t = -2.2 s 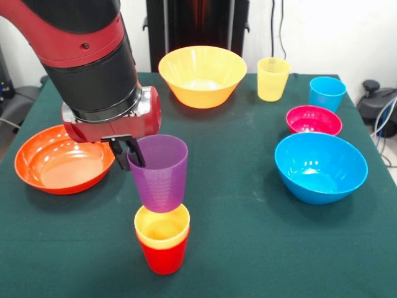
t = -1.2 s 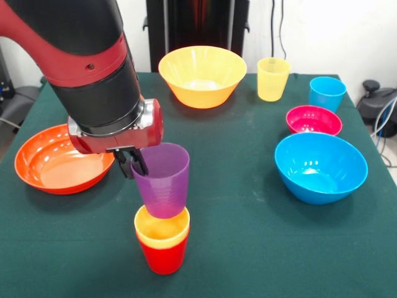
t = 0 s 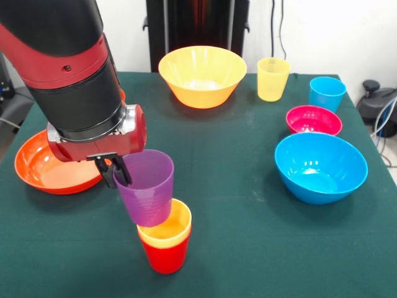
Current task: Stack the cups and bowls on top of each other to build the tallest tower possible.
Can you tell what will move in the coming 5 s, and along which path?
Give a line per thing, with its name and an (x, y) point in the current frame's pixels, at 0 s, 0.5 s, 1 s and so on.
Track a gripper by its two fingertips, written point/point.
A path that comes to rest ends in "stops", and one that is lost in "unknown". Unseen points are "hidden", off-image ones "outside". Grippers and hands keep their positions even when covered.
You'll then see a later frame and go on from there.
purple translucent cup: (146, 187) (144, 188) (142, 189) (138, 196) (139, 203) (146, 204) (148, 203) (148, 202) (156, 191) (155, 188) (147, 195)
gripper: (122, 186)/(122, 186) (121, 186)/(121, 186) (120, 188)/(120, 188) (112, 197)/(112, 197) (116, 201)/(116, 201) (123, 202)/(123, 202) (123, 202)/(123, 202) (125, 201)/(125, 201) (135, 188)/(135, 188) (131, 187)/(131, 187) (122, 194)/(122, 194)

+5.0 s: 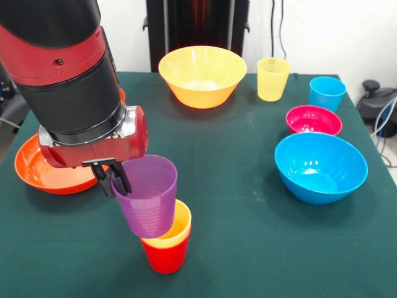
purple translucent cup: (146, 196) (148, 197) (151, 198) (155, 198) (156, 198) (156, 198) (157, 198) (158, 198) stops
gripper: (123, 193)/(123, 193) (123, 195)/(123, 195) (125, 196)/(125, 196) (131, 197)/(131, 197) (132, 197)/(132, 197) (132, 197)/(132, 197) (133, 197)/(133, 197) (134, 197)/(134, 197) stops

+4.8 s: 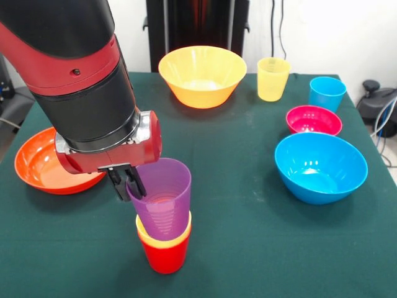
purple translucent cup: (161, 198) (161, 198) (161, 197) (163, 193) (166, 187) (162, 191) (156, 194) (155, 194) (155, 194) (155, 194) (162, 211)
gripper: (137, 198)/(137, 198) (137, 198)/(137, 198) (138, 196)/(138, 196) (139, 193)/(139, 193) (143, 187)/(143, 187) (138, 192)/(138, 192) (132, 193)/(132, 193) (131, 193)/(131, 193) (131, 193)/(131, 193) (131, 193)/(131, 193) (146, 191)/(117, 195)

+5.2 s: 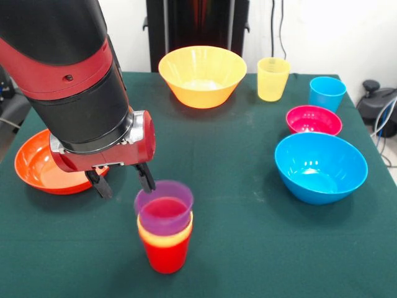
gripper: (147, 191)/(116, 195) (147, 191)/(116, 195) (154, 180)/(123, 185) (184, 143)/(152, 151) (233, 101)/(199, 112) (258, 92)/(226, 102) (284, 93)/(256, 100) (310, 74)/(283, 81) (320, 73)/(293, 80) (325, 90)/(298, 97) (333, 88)/(306, 95)

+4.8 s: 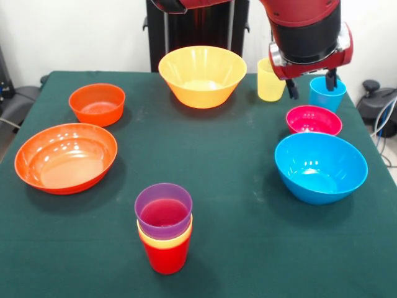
gripper: (331, 90)/(304, 96) (332, 83)/(306, 89) (327, 82)/(303, 88) (325, 85)/(302, 90) (322, 74)/(301, 78) (319, 72)/(298, 76) (318, 83)/(298, 87) (323, 81)/(303, 85) (328, 76)/(308, 80) (330, 84)/(310, 88) (331, 86)/(312, 90)

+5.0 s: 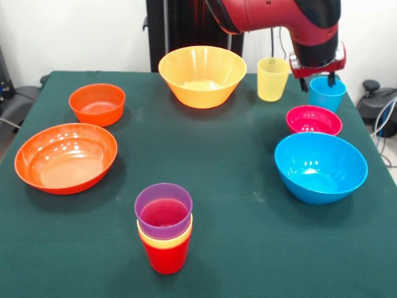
blue plastic cup: (326, 96) (326, 96) (330, 95) (331, 91) (332, 91) (332, 82) (336, 53) (336, 37) (323, 42) (294, 59) (256, 79)
gripper: (331, 86)/(312, 90) (330, 89)/(311, 92) (328, 92)/(309, 95) (320, 93)/(319, 94) (319, 92)/(319, 92) (317, 85)/(317, 85) (320, 55)/(320, 55) (321, 39)/(321, 39) (307, 45)/(307, 45) (276, 62)/(276, 62) (233, 84)/(233, 84)

